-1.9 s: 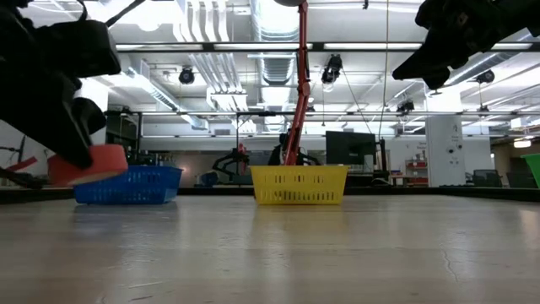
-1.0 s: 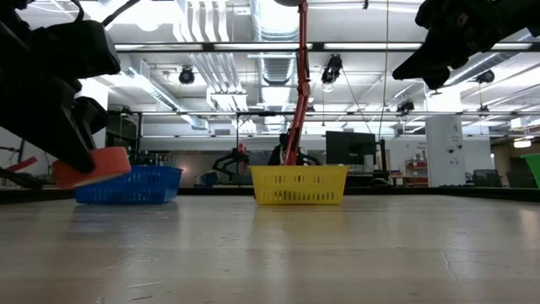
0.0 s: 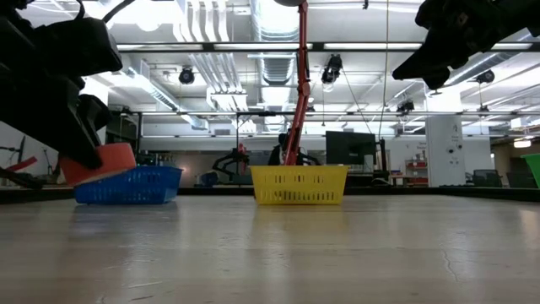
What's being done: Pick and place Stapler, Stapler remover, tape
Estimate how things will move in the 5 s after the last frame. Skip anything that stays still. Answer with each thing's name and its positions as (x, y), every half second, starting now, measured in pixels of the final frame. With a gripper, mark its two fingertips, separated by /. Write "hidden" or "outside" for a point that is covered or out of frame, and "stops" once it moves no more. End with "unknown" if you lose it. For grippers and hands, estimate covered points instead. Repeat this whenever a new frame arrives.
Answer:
red tape roll: (98, 164) (159, 83) (225, 8) hidden hidden hidden hidden hidden hidden hidden hidden
robot's left gripper: (102, 163)/(97, 161) (165, 76)/(161, 67) outside outside outside outside outside outside outside outside outside
robot's right gripper: (395, 76)/(395, 76) (395, 76)/(395, 76) (375, 41)/(375, 42) outside outside/(301, 8) outside outside outside outside outside outside

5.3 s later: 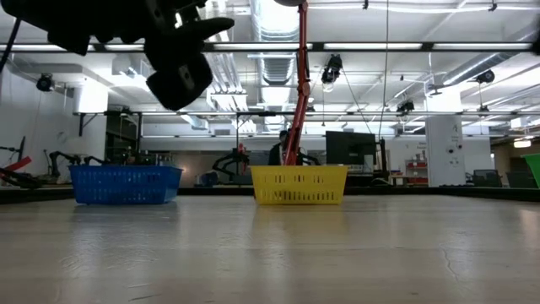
robot's left gripper: (224, 26)/outside (184, 26)/outside (184, 27)/outside (185, 28)/outside (171, 33)/outside (61, 77)/(16, 1) outside outside outside (79, 182)/(73, 181) outside
robot's right gripper: outside outside outside outside outside outside outside outside/(531, 32) outside outside outside

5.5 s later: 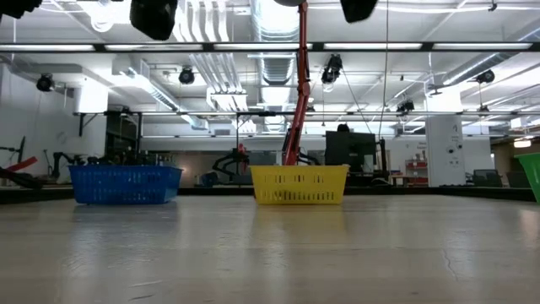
robot's right gripper: outside outside outside outside outside (491, 53)/(491, 58) outside outside outside outside (500, 89)/(497, 97)

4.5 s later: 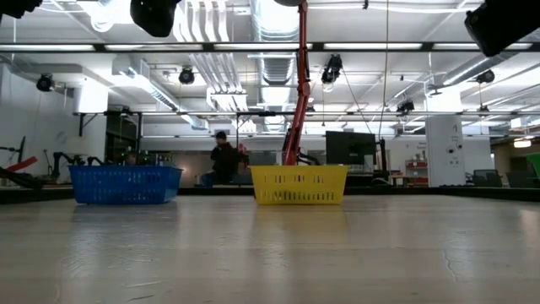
robot's left gripper: outside outside outside outside outside (195, 82)/(194, 81) (141, 58)/(140, 57) (128, 36)/(127, 35) (132, 63)/(131, 62) (121, 44)/(120, 43) (118, 42)/(117, 41)
robot's right gripper: outside (500, 89)/(497, 97) outside outside (402, 65)/(402, 65) outside outside (458, 20)/(458, 20) (467, 53)/(467, 53) (467, 65)/(467, 65) (467, 71)/(467, 71)

